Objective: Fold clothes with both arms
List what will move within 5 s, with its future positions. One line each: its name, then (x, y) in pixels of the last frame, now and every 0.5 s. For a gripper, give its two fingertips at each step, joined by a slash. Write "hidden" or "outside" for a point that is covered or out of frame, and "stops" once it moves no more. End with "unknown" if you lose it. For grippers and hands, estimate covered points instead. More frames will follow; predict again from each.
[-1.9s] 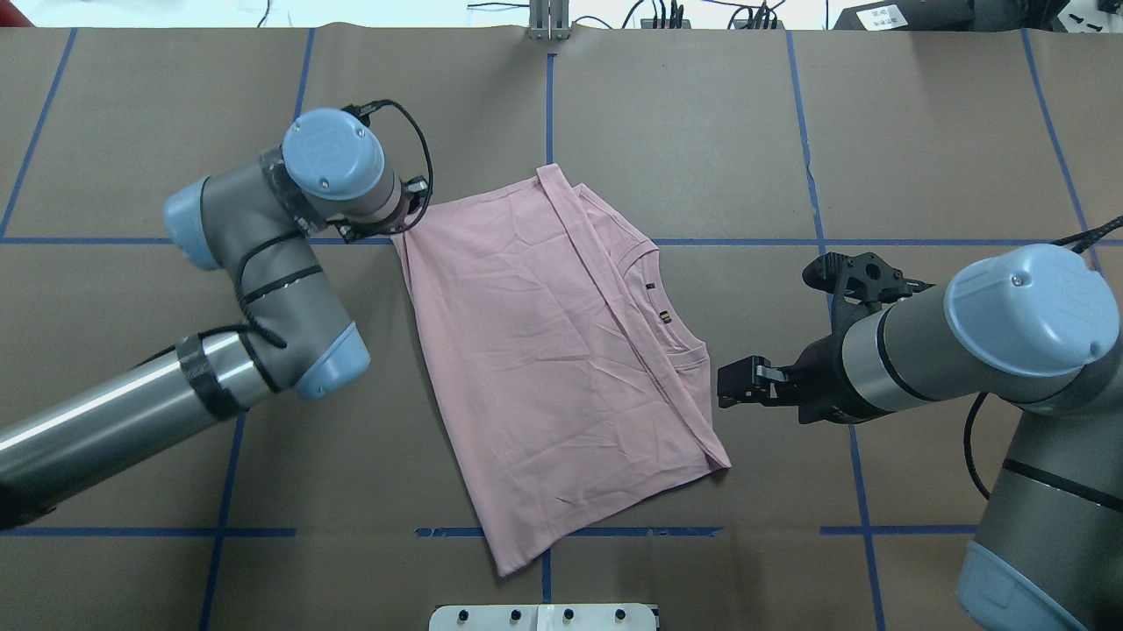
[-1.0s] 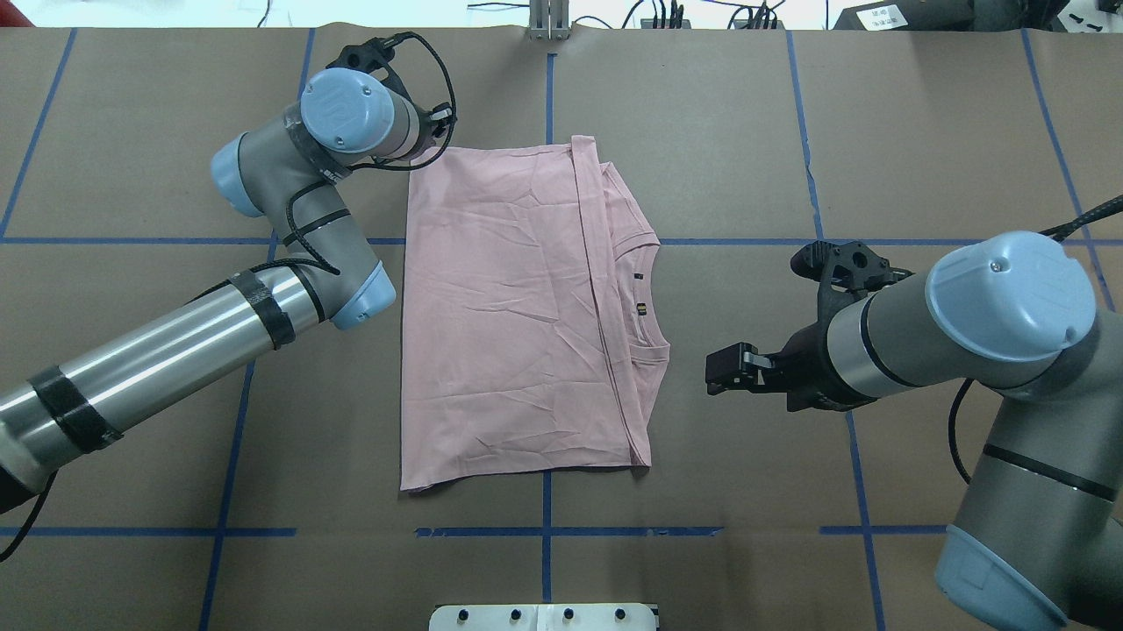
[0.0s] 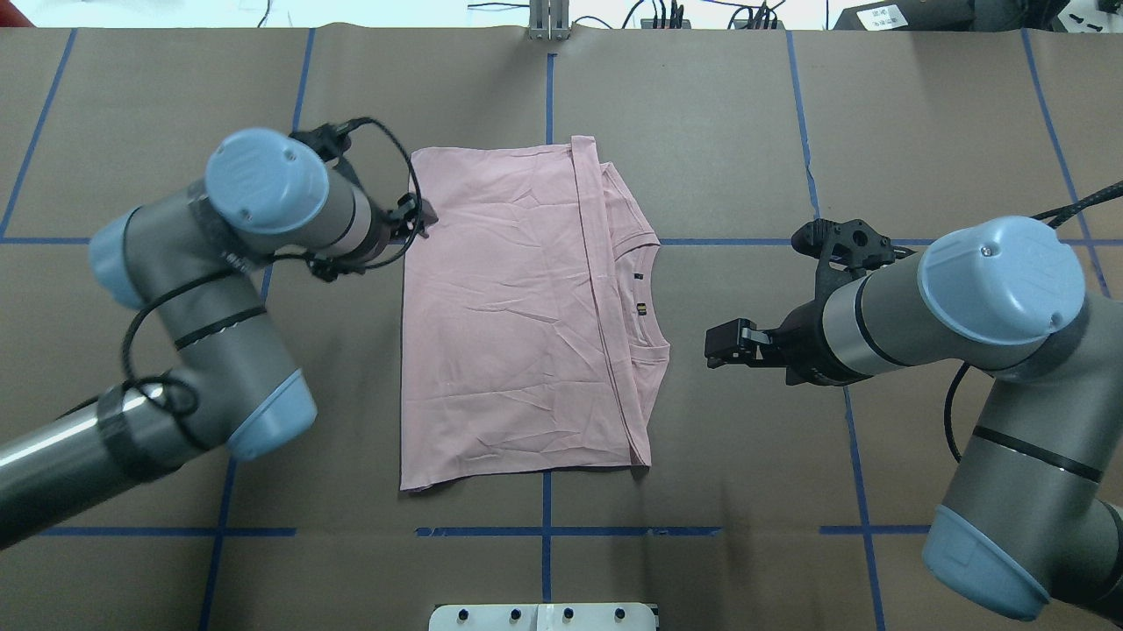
robot's left gripper: (365, 271)/(423, 238) (370, 416)/(425, 372) (395, 499)/(447, 450) (394, 513)/(446, 464) (389, 502)/(438, 455) (405, 493)/(430, 470) (423, 483)/(424, 482) (426, 470)/(427, 470) (423, 455)/(425, 454) stops
robot's right gripper: (712, 360)/(784, 375) (712, 356)/(784, 371) (712, 354)/(784, 370) (713, 354)/(784, 369) (713, 354)/(784, 369) (714, 352)/(786, 368) (715, 352)/(786, 368) (698, 351)/(769, 369) (630, 373)/(694, 400) (609, 403)/(669, 433) (604, 410)/(664, 439)

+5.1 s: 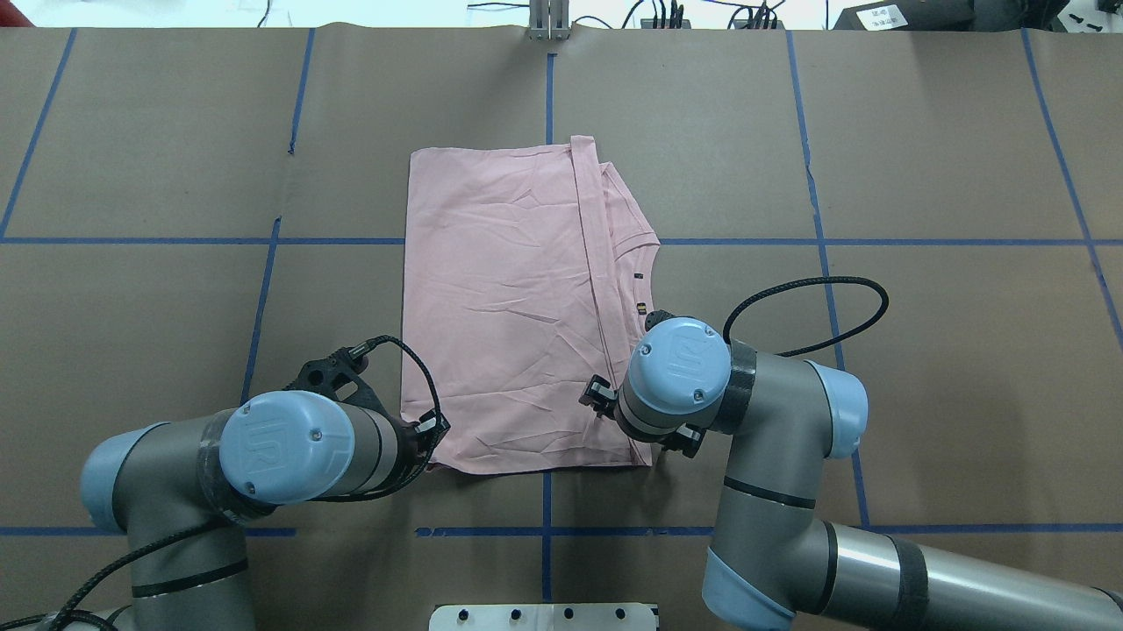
pink shirt: (525, 312) (525, 312) (526, 311) (528, 309) (528, 311) (531, 342) (537, 353) (544, 322) (546, 301) (546, 284) (546, 276)
robot's left gripper: (423, 453)/(424, 452) (423, 453)/(424, 452) (423, 453)/(424, 452) (423, 454)/(424, 453) (420, 457)/(421, 456) (421, 503)/(423, 502) (426, 511)/(428, 510) (435, 377)/(436, 376) (446, 339)/(447, 339) (440, 247)/(441, 246) (392, 165)/(415, 144)
robot's right gripper: (604, 412)/(664, 442) (602, 426)/(662, 455) (611, 428)/(648, 446) (627, 427)/(630, 429) (622, 426)/(626, 427) (616, 469)/(620, 470) (616, 461)/(620, 463) (630, 366)/(634, 368) (610, 301)/(614, 303) (604, 236)/(607, 238) (608, 151)/(632, 168)

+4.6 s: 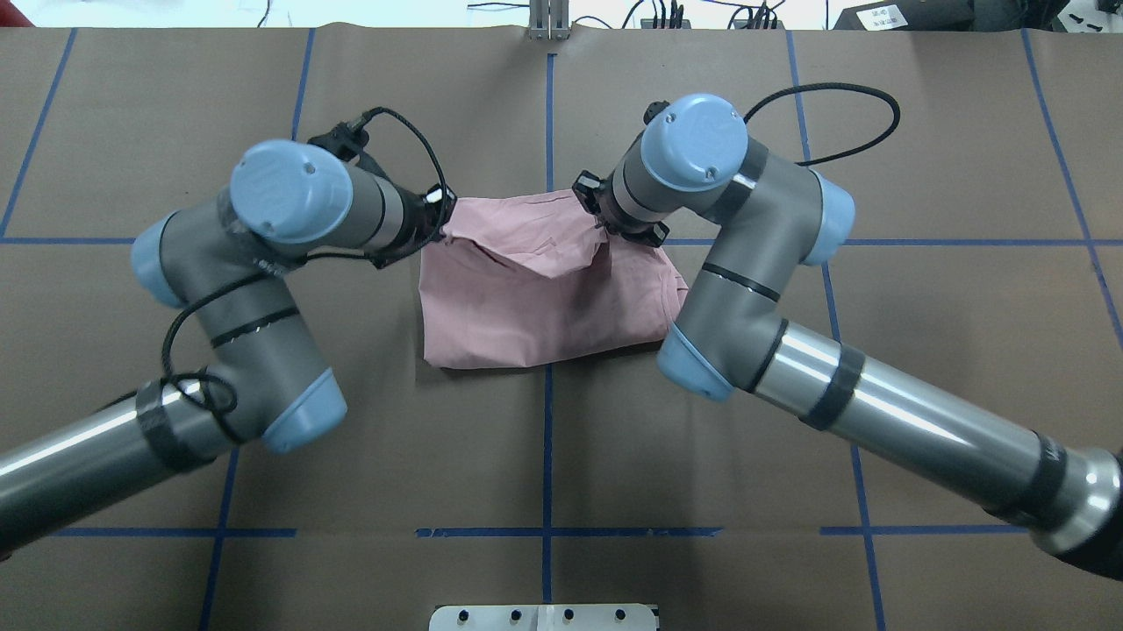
robot's left gripper: (438, 233)/(439, 233) (385, 162)/(414, 135) (331, 144)/(382, 105) (156, 81)/(221, 62) outside/(18, 47) outside outside outside outside outside outside
robot's right gripper: (602, 225)/(605, 227) (610, 143)/(640, 164) (665, 92)/(717, 122) (856, 72)/(924, 78) (1093, 104)/outside outside outside outside outside outside outside

